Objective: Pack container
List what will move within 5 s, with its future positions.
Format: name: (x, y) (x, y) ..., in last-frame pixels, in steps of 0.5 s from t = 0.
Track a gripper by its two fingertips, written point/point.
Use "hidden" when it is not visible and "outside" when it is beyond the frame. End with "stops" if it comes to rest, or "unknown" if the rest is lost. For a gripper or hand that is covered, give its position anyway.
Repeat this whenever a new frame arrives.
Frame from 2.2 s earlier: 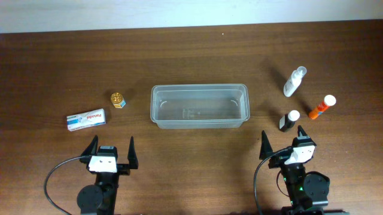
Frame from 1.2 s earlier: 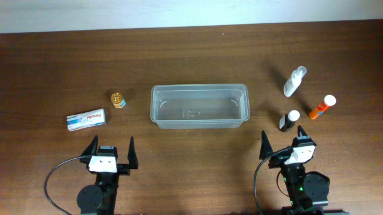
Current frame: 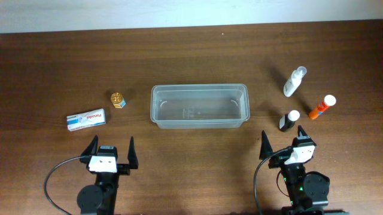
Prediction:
robot's right gripper: (264, 132)/(295, 128) (260, 133)/(290, 126) (271, 98)/(305, 94) (266, 75)/(298, 76) (283, 64)/(312, 71) (294, 67)/(323, 72) (289, 72)/(317, 75) (281, 76)/(307, 78) (286, 74)/(302, 76) (288, 75)/(300, 76) (288, 77)/(298, 78)

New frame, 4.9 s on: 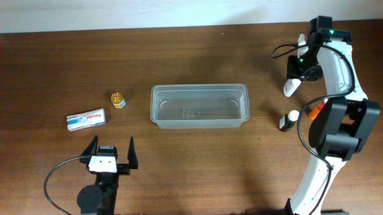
white spray bottle: (294, 82) (295, 81) (296, 79) (271, 73) (246, 68) (229, 83) (230, 95) stops
robot's right gripper: (287, 78)/(299, 79) (290, 77)/(296, 78) (292, 72)/(298, 73) (290, 60)/(296, 61) (251, 54)/(257, 54) (221, 82)/(228, 81) (225, 87)/(232, 86) (223, 91)/(229, 91) (224, 90)/(231, 89) (228, 90)/(234, 89) (226, 92)/(232, 91)

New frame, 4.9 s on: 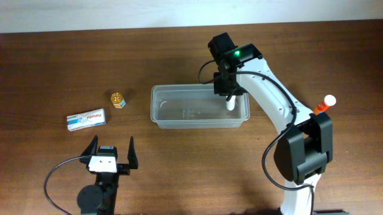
robot's right gripper: (226, 91)/(232, 91) (227, 93)/(233, 93) (229, 92)/(235, 92) (227, 92)/(233, 92) (227, 92)/(234, 92) (227, 93)/(234, 93) (231, 93)/(239, 93) (229, 93)/(239, 93) (228, 94)/(238, 93) (233, 86)/(244, 85) (264, 68)/(281, 69)

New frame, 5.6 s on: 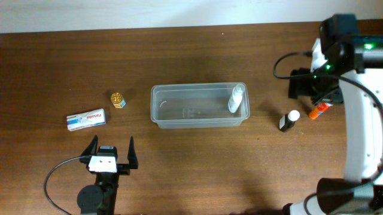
dark bottle with white cap: (289, 121) (289, 121) (289, 121) (289, 121) (289, 121) (289, 121) (291, 115) (286, 87) (252, 74) (230, 81) (227, 89)
robot's right gripper: (289, 96)/(316, 101) (276, 111)/(303, 114) (278, 116)/(299, 120) (280, 118)/(297, 122) (280, 118)/(293, 121) (284, 119)/(290, 120) (286, 120)/(289, 121) (295, 81)/(300, 82) (241, 72)/(246, 72) (227, 77)/(231, 76) (223, 86)/(227, 86)

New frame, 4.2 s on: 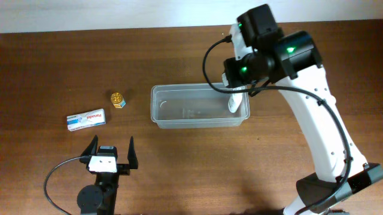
dark bottle with white cap: (232, 76) (229, 84) (226, 93) (223, 97) (223, 100) stops
robot's right gripper: (229, 76)/(234, 75) (226, 82)/(230, 82) (222, 89)/(226, 89) (218, 92)/(221, 92) (218, 96)/(222, 96) stops

